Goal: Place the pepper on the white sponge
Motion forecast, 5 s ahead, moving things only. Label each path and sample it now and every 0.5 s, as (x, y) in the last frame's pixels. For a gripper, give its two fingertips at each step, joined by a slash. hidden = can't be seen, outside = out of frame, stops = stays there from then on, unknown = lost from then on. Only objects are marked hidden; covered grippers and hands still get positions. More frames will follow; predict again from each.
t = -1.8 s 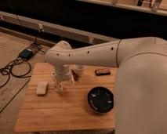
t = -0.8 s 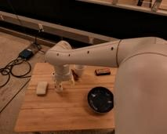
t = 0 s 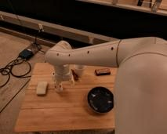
robot's right gripper: (58, 88)/(74, 86) (58, 88)/(75, 86) (68, 85)/(82, 81) (73, 83)/(85, 76) (71, 83)/(82, 75) (69, 82)/(80, 75) (69, 82)/(79, 75) (69, 81)/(79, 75) (68, 81)/(79, 76) (68, 82)/(78, 76) (71, 81)/(76, 78)

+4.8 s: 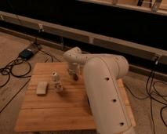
dark red dried pepper: (75, 75) (74, 75) (74, 72) (74, 76) (75, 79) (72, 85) (60, 93) (52, 96) (47, 95) (44, 91) (42, 88)
robot's right gripper: (69, 82)/(77, 77) (73, 80)/(74, 79) (73, 79)/(74, 78) (74, 80)/(75, 80) (74, 85)/(75, 84) (71, 91)/(72, 91) (60, 99)/(61, 98) (52, 103)/(53, 102) (48, 100)/(49, 100) (44, 97)/(45, 96) (44, 92)/(44, 92)

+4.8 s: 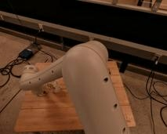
dark red dried pepper: (43, 88) (41, 87) (41, 86) (42, 86) (36, 89) (32, 97) (32, 104) stops
robot's right gripper: (44, 94)/(44, 93) (43, 92)/(43, 91) (40, 93)/(44, 89) (38, 95)/(49, 84) (37, 96)/(50, 84) (36, 96)/(49, 83) (36, 94)/(50, 82) stops

